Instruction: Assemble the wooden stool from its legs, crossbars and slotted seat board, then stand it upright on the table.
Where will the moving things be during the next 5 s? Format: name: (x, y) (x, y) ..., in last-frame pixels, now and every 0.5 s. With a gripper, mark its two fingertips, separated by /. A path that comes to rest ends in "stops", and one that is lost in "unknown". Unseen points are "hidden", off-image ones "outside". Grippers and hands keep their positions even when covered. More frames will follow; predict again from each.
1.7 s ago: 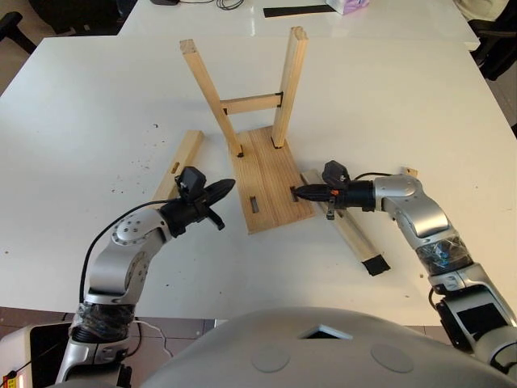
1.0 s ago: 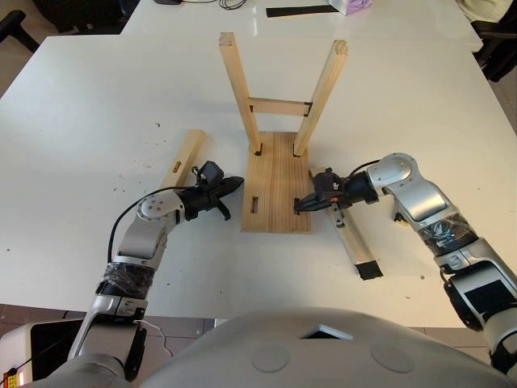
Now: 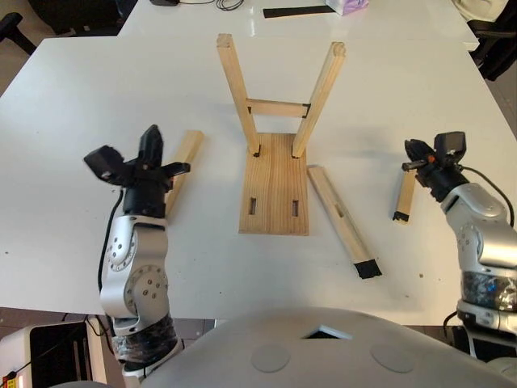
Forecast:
short wooden crossbar: (406, 196) (406, 196) (406, 196) (406, 196) (409, 195) (414, 195) hidden hidden hidden (319, 36) (284, 65)
left gripper: (156, 124)/(153, 127) (107, 174)/(103, 179) (91, 191)/(87, 197) (99, 184)/(95, 189) (107, 177)/(103, 182) (113, 172)/(109, 178) outside outside outside (287, 40)/(275, 15) (295, 65)/(276, 32)
right gripper: (405, 142)/(413, 140) (396, 183)/(415, 179) (395, 195)/(419, 193) (387, 202)/(412, 202) (395, 204)/(416, 203) (406, 204)/(423, 202) outside outside outside (326, 61)/(327, 34) (306, 103)/(305, 78)

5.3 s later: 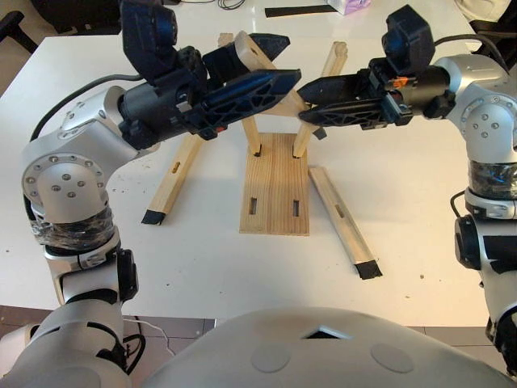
wooden leg with black tip: (174, 176) (174, 176) (174, 176) (174, 176) (176, 176) (194, 178) (211, 179) (211, 179) (211, 179) (211, 179) (214, 182)
short wooden crossbar: (278, 82) (276, 95) (248, 125) (221, 171) (154, 159) (169, 153) (182, 148) (185, 149) (188, 151) (191, 153) (197, 157)
left gripper: (301, 74)/(290, 39) (294, 82)/(289, 65) (261, 119)/(255, 103) (234, 171)/(230, 156) (169, 157)/(164, 144) (183, 151)/(177, 138) (196, 146)/(189, 132) (198, 146)/(192, 133) (201, 148)/(195, 136) (204, 150)/(198, 137) (209, 155)/(204, 142)
right gripper: (298, 116)/(297, 91) (297, 124)/(297, 100) (312, 116)/(313, 92) (342, 103)/(350, 85) (338, 117)/(349, 101) (332, 119)/(342, 104) (326, 121)/(336, 107) (324, 119)/(334, 104) (322, 118)/(332, 103) (320, 119)/(329, 104) (316, 122)/(326, 107)

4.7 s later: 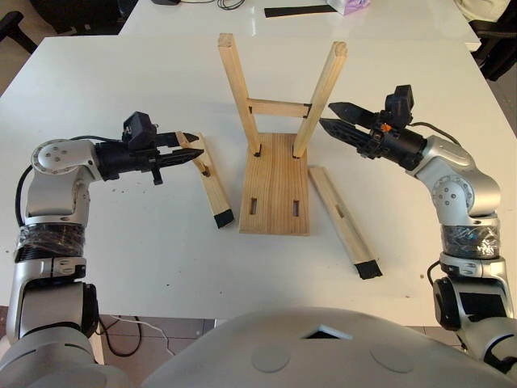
wooden leg with black tip: (211, 179) (216, 184) (218, 190) (219, 190) (220, 184) (221, 177) stops
short wooden crossbar: (192, 154) (199, 159) (206, 167) (207, 167) (207, 160) (210, 153) (208, 151) (208, 150) (207, 150) (208, 149) (212, 149)
left gripper: (204, 150)/(200, 137) (212, 157)/(207, 144) (218, 169)/(216, 155) (219, 169)/(217, 155) (219, 162)/(217, 148) (223, 158)/(221, 142) (210, 148)/(203, 129) (196, 110)/(178, 97) (199, 62)/(174, 66) (193, 62)/(167, 66) (179, 111)/(152, 114)
right gripper: (319, 120)/(328, 104) (315, 123)/(325, 108) (313, 126)/(323, 112) (312, 126)/(322, 113) (312, 122)/(323, 111) (313, 117)/(325, 107) (320, 119)/(331, 111) (326, 125)/(338, 119) (324, 126)/(337, 119) (321, 128)/(333, 121) (327, 132)/(339, 127)

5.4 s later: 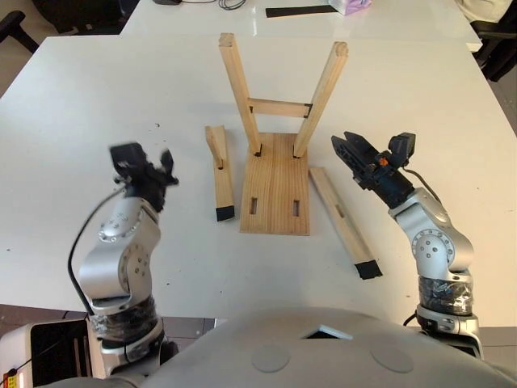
wooden leg with black tip: (221, 173) (221, 173) (223, 172) (222, 172) (214, 163) hidden hidden (317, 15) (332, 20) (342, 26) (350, 129)
short wooden crossbar: (214, 148) (214, 148) (211, 147) (209, 148) (205, 137) hidden hidden hidden (294, 2) (279, 6) (286, 144)
left gripper: (168, 150)/(139, 152) (225, 173)/(196, 177) (238, 179)/(212, 183) (234, 189)/(214, 192) (217, 181)/(197, 182) outside outside (297, 82)/(265, 50) (301, 93)/(272, 61) (290, 100)/(271, 71) (193, 100)/(175, 106)
right gripper: (332, 136)/(344, 132) (332, 133)/(345, 127) (321, 134)/(333, 128) (317, 135)/(330, 130) (321, 120)/(335, 116) (340, 7)/(358, 7) outside outside outside (359, 0)/(364, 0) (334, 133)/(332, 106)

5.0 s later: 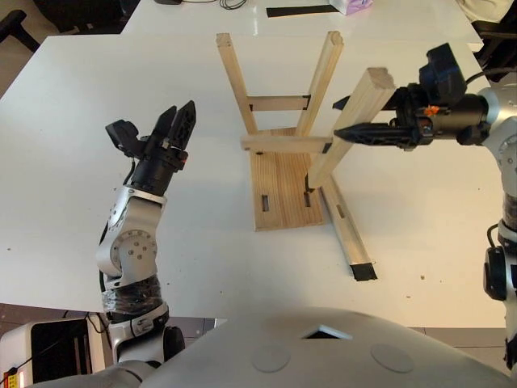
slotted wooden stool seat with two attached legs: (281, 145) (281, 145) (281, 145) (277, 139) (274, 132) (269, 132) stops
wooden leg with black tip: (350, 129) (341, 160) (338, 155) (331, 152) (323, 149) (316, 155) (312, 162) stops
wooden leg with black tip: (343, 221) (343, 221) (343, 221) (343, 221) (343, 221) (343, 221) (343, 221) (343, 221) (347, 213) (349, 202) (403, 28)
short wooden crossbar: (286, 144) (284, 172) (284, 167) (278, 162) (272, 158) (265, 162) (260, 167) stops
left gripper: (193, 100)/(175, 106) (172, 98)/(154, 105) (185, 103)/(168, 111) (194, 112)/(176, 119) (203, 120)/(185, 128) (194, 123)/(176, 132) (155, 137)/(138, 150) (129, 165)/(115, 181) (137, 170)/(123, 186) (145, 161)/(130, 176) (105, 124)/(91, 142)
right gripper: (334, 133)/(332, 106) (326, 164)/(325, 139) (326, 158)/(324, 133) (319, 158)/(317, 134) (312, 158)/(309, 135) (318, 159)/(318, 129) (349, 181)/(354, 159) (336, 221)/(353, 207) (348, 230)/(364, 212) (353, 217)/(368, 203) (395, 35)/(411, 38)

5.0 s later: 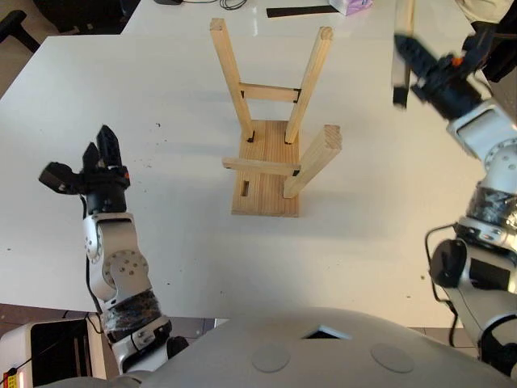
wooden leg with black tip: (403, 28) hidden hidden (471, 4) (395, 9) (342, 21) (316, 38) (325, 42) (320, 42) (309, 43) (283, 52)
left gripper: (105, 124)/(91, 142) (69, 52)/(59, 82) outside outside outside (295, 0)/(254, 0) (324, 0)/(287, 0) (335, 0)/(298, 0) (329, 0)/(296, 0) (315, 2)/(282, 0) (282, 11)/(246, 0)
right gripper: (395, 35)/(411, 38) outside outside outside (369, 11)/(388, 0) (337, 55)/(350, 13) (325, 90)/(334, 38) (330, 93)/(338, 41) (325, 100)/(333, 49) (322, 97)/(327, 48) (324, 80)/(317, 37)

